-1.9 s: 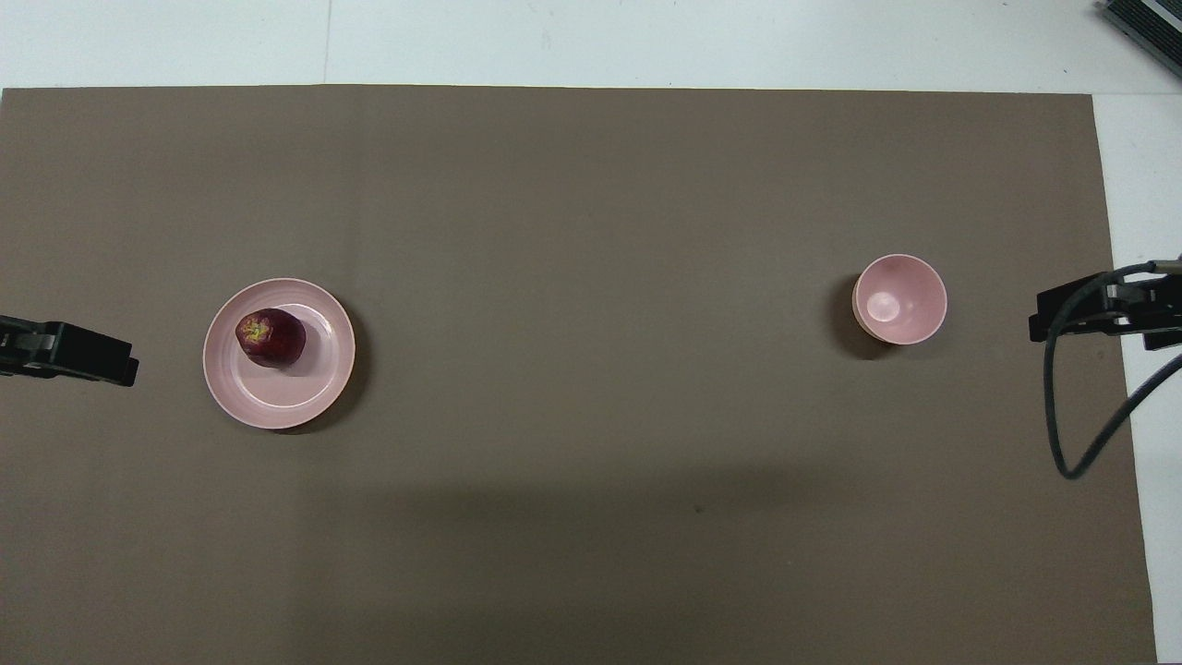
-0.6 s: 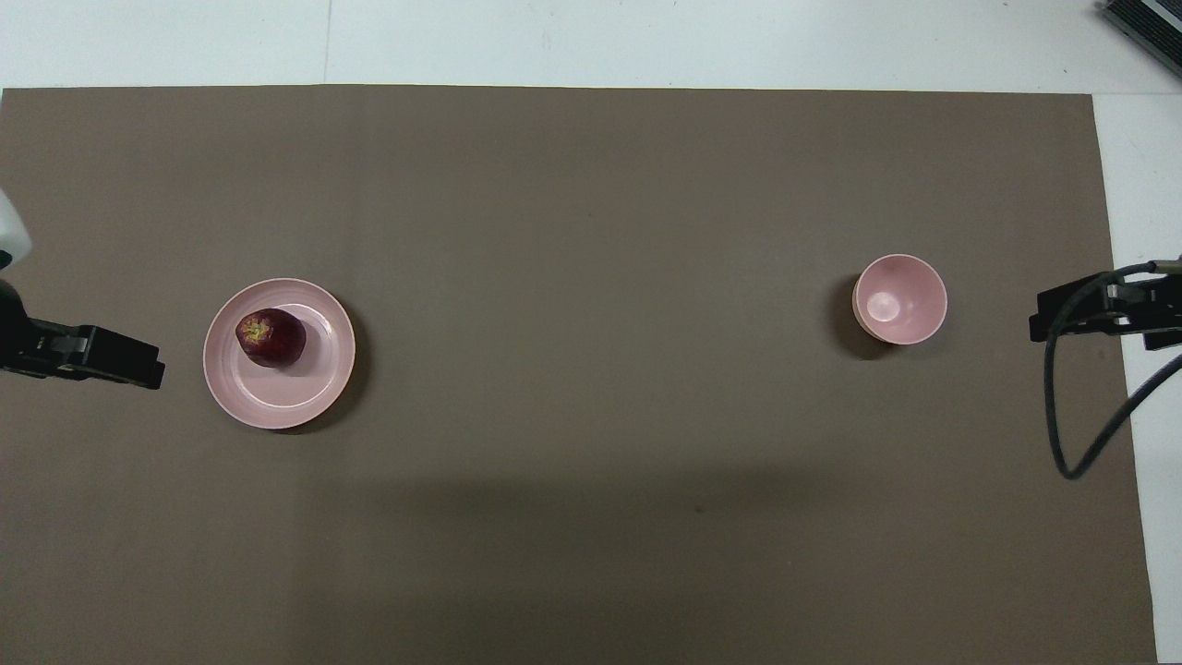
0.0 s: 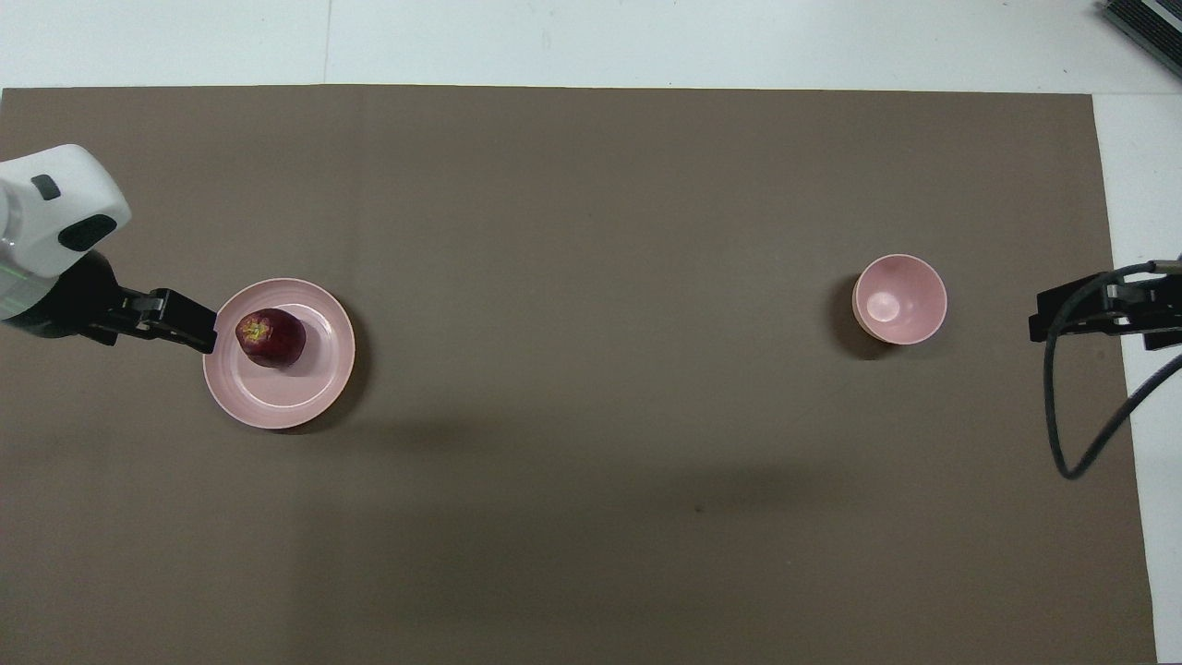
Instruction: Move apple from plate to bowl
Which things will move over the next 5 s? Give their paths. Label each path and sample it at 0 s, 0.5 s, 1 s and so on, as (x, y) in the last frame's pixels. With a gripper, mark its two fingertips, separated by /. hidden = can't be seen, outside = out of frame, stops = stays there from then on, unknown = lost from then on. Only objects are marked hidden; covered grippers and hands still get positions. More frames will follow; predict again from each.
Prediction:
dark red apple: (270, 336) (270, 336) (270, 336) (270, 336) (270, 336) (265, 344) (230, 347) (198, 338) (223, 348) (313, 357) (418, 364)
robot's left gripper: (205, 341)/(112, 334) (232, 323)/(151, 319) (270, 317)/(198, 313) (287, 319)/(218, 316) (301, 330)/(236, 326) (298, 340)/(245, 339) (264, 341)/(207, 341) (235, 330)/(172, 330) (253, 341)/(188, 338) (342, 340)/(281, 356) (463, 346)/(408, 386)

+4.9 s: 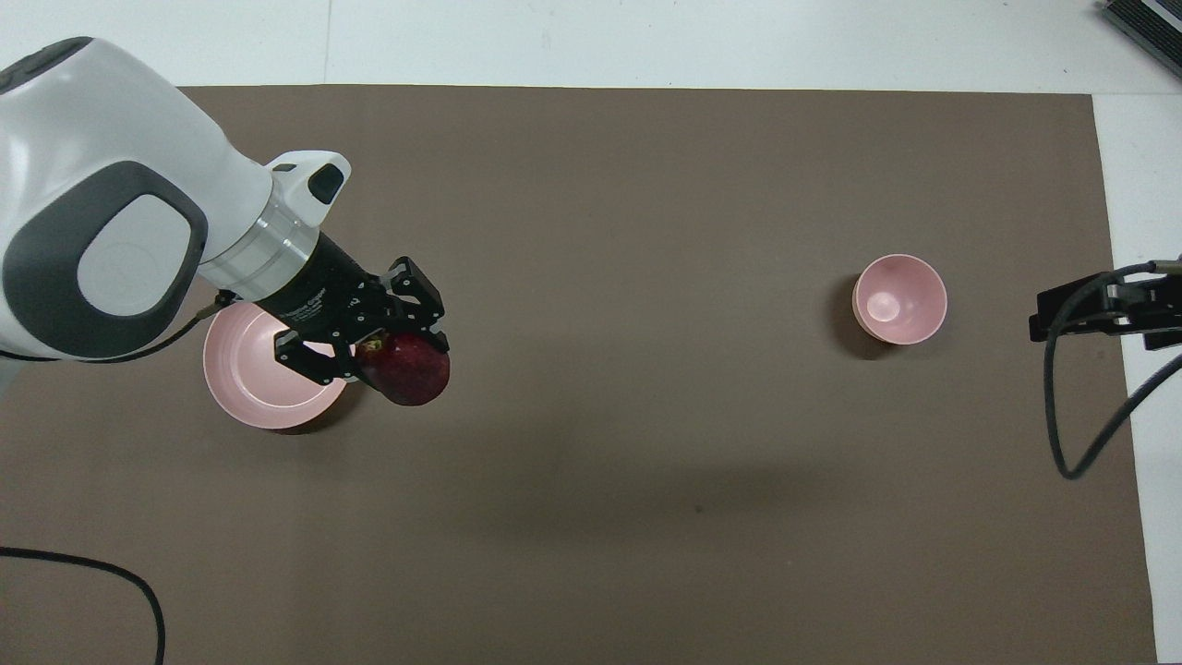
dark red apple: (403, 366) (474, 360) (527, 353) (552, 348) (568, 338) (562, 310) stops
robot's left gripper: (438, 345)/(380, 379) (527, 339)/(478, 396) (565, 320)/(524, 392) (583, 319)/(549, 395) (610, 308)/(577, 391) (599, 269)/(572, 359) (594, 266)/(569, 356) (603, 269)/(578, 359) (603, 268)/(578, 358) (601, 267)/(577, 357) (595, 244)/(566, 360)
robot's right gripper: (1142, 336)/(1035, 328) (1142, 336)/(1035, 328) (1104, 336)/(1003, 330) (911, 304)/(827, 305) (774, 324)/(707, 320) (660, 329)/(626, 313) (626, 311)/(610, 277) (584, 306)/(558, 274) (574, 301)/(553, 276) stops

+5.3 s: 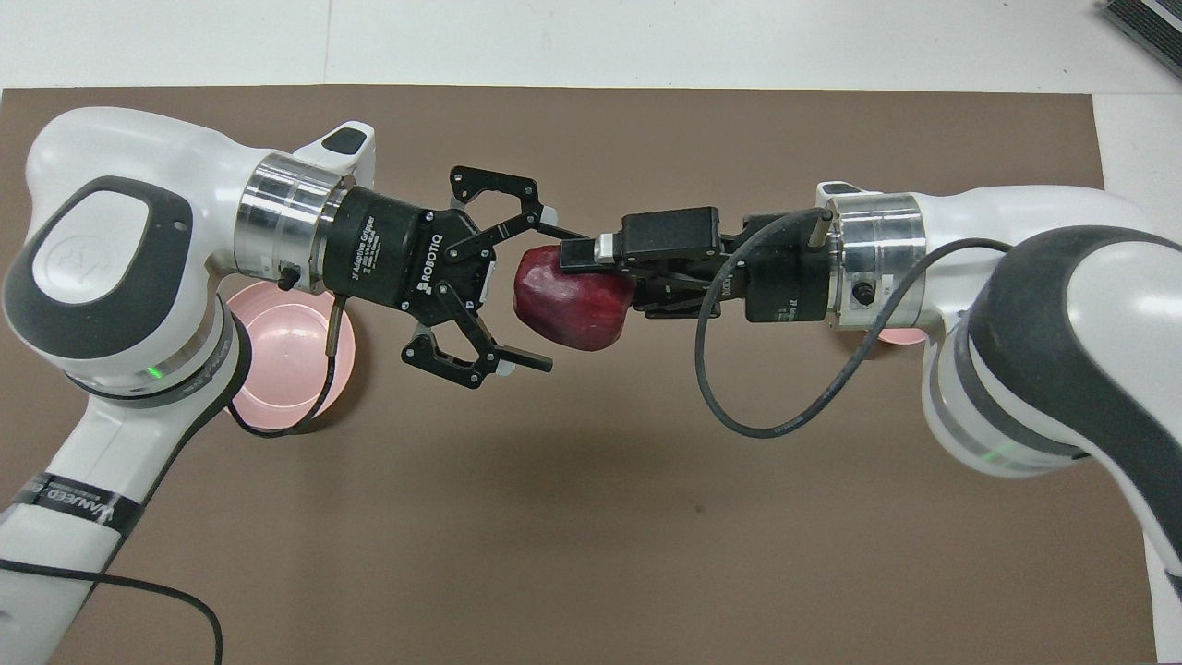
dark red apple: (573, 296) (685, 279) (774, 290) (856, 307) (926, 310) hidden hidden hidden (903, 299) stops
robot's left gripper: (585, 247)/(551, 359) (543, 269)/(501, 363) (474, 257)/(425, 333) (422, 254)/(358, 312) (366, 250)/(287, 288) (316, 242)/(228, 272) (282, 240)/(191, 268) (257, 246)/(165, 271) (195, 287)/(92, 298) (145, 336)/(34, 344) (106, 341)/outside
robot's right gripper: (582, 294)/(562, 262) (694, 273)/(669, 249) (784, 274)/(747, 263) (881, 292)/(829, 298) (954, 292)/(896, 304) (958, 278)/(903, 295) (936, 283)/(887, 301) (936, 260)/(872, 283) (970, 225)/(893, 231) (1023, 251)/(926, 248) (1066, 267)/(967, 257)

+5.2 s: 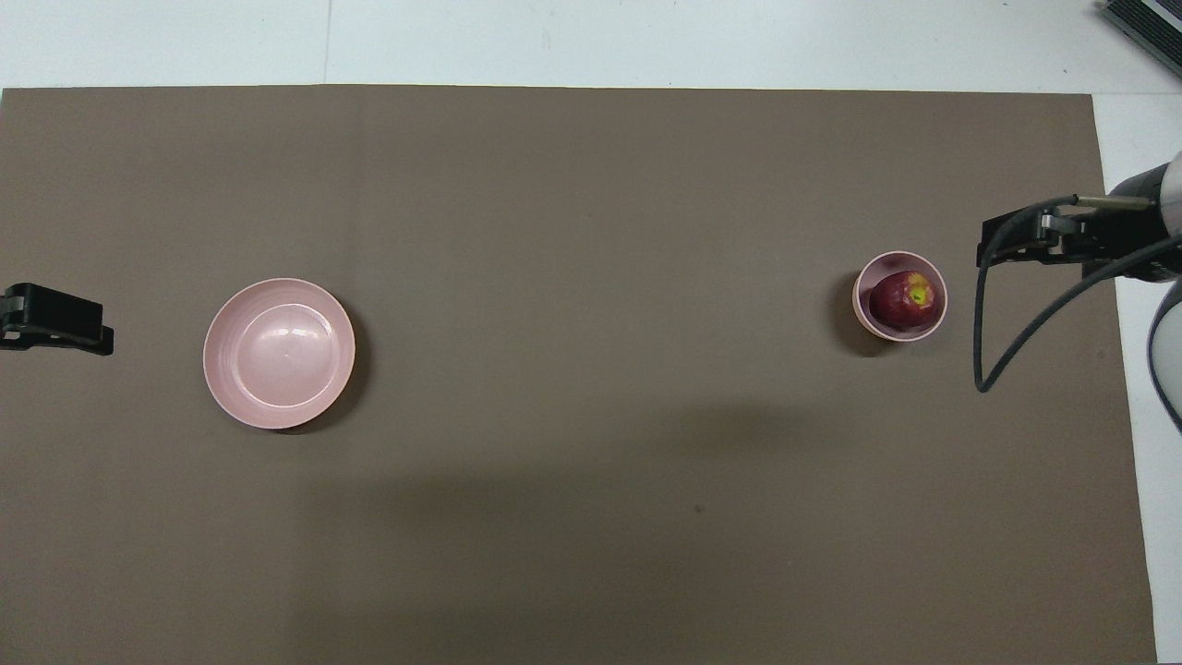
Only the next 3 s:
robot's left gripper: (99, 342)/outside (101, 342)/outside (98, 372)/outside (87, 378)/outside (63, 377)/outside stops
robot's right gripper: (1079, 268)/(981, 256) (1080, 268)/(981, 256) (1079, 268)/(980, 256) (1079, 268)/(980, 256) (1079, 268)/(980, 256) (1060, 269)/(964, 257) (1124, 302)/(1020, 293)

